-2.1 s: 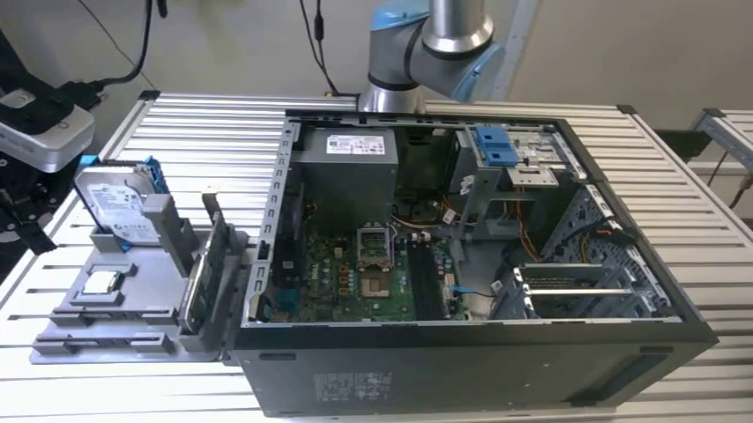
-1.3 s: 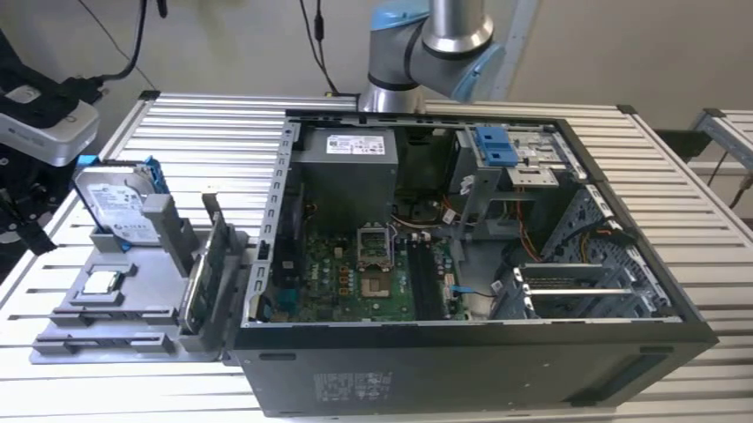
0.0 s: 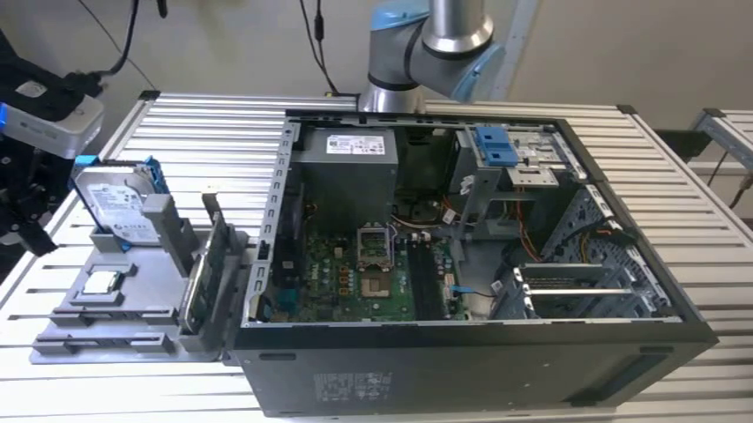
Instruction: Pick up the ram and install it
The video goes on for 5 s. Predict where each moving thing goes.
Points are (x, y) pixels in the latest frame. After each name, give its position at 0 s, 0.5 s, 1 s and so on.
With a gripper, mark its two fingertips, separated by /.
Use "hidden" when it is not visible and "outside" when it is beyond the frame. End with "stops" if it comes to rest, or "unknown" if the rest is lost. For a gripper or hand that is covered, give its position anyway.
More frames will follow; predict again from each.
gripper: (43, 255)/(43, 255) (45, 256)/(44, 257) (47, 257)/(47, 257) (50, 257)/(49, 258) (50, 258)/(50, 259) (51, 260)/(51, 260) (52, 260)/(51, 261) (52, 260)/(51, 261) (54, 258)/(49, 264) (60, 249)/(42, 273) (63, 247)/(41, 276)

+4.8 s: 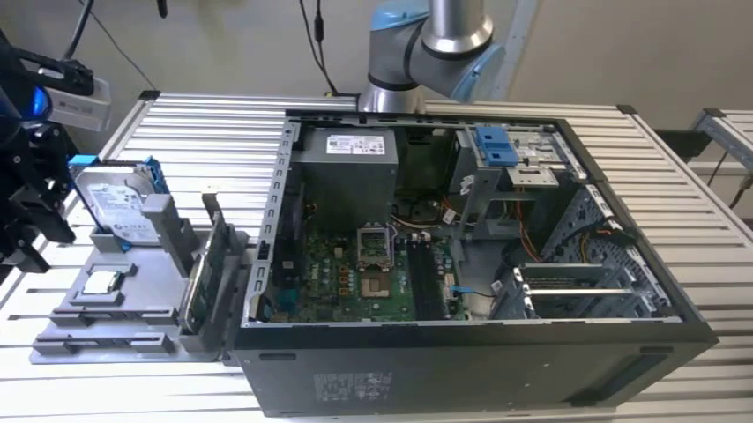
gripper: (62, 246)/(40, 275) (66, 248)/(44, 277) (70, 248)/(50, 277) (70, 248)/(50, 277) (72, 250)/(52, 279) (75, 253)/(55, 282) (77, 257)/(58, 285) (80, 260)/(61, 288) (82, 263)/(64, 291) (85, 266)/(67, 294) (88, 270)/(70, 297)

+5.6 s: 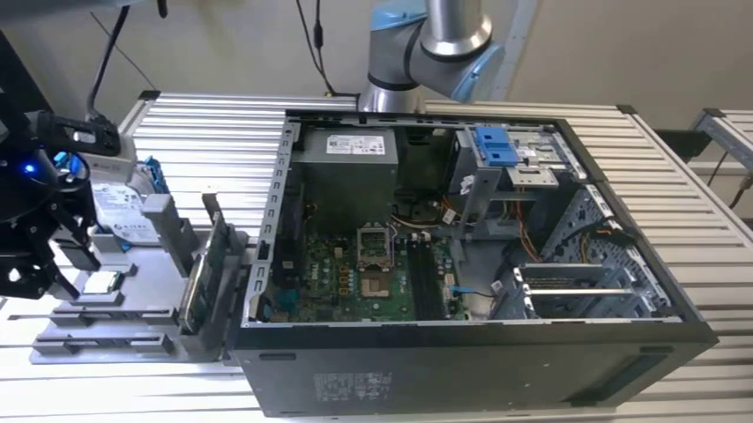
gripper: (89, 274)/(71, 301) (91, 277)/(74, 305) (94, 280)/(77, 308) (96, 283)/(79, 310) (97, 285)/(81, 312) (99, 287)/(83, 314) (101, 290)/(85, 317) (101, 292)/(86, 319) stops

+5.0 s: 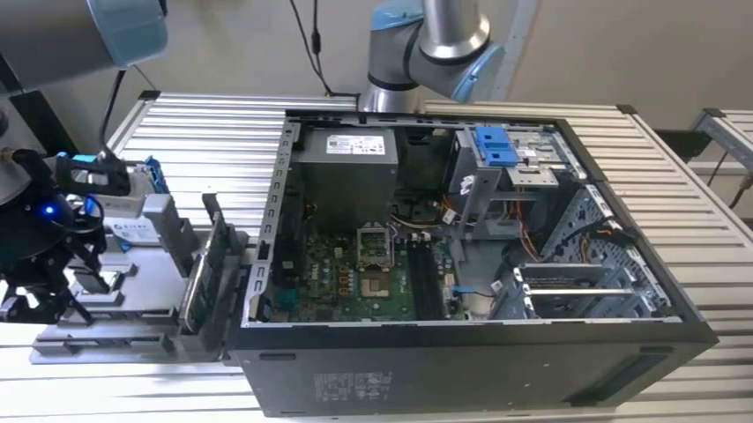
gripper: (100, 296)/(84, 323) (99, 300)/(83, 327) (99, 306)/(83, 333) (100, 314)/(84, 342) (102, 320)/(87, 348) (104, 323)/(89, 351) (103, 326)/(89, 354) (104, 329)/(91, 356) stops

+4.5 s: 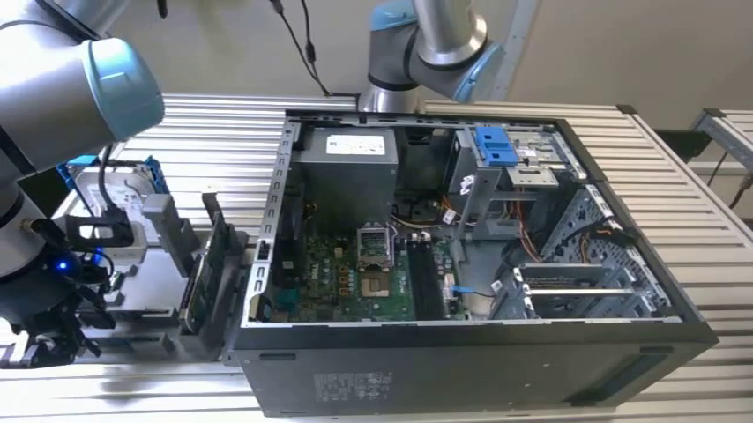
RAM stick: (101, 343) (101, 343) (101, 343) (101, 343) (101, 343) (101, 343) (100, 342) (99, 341) (96, 338) (93, 335) (89, 333)
gripper: (107, 332)/(95, 359) (107, 332)/(95, 359) (107, 333)/(95, 359) (103, 342)/(100, 350) (102, 344)/(101, 347) (102, 344)/(101, 347) (102, 344)/(101, 347) (101, 343)/(99, 346) (98, 340)/(96, 344) (95, 338)/(94, 341) (93, 336)/(92, 339)

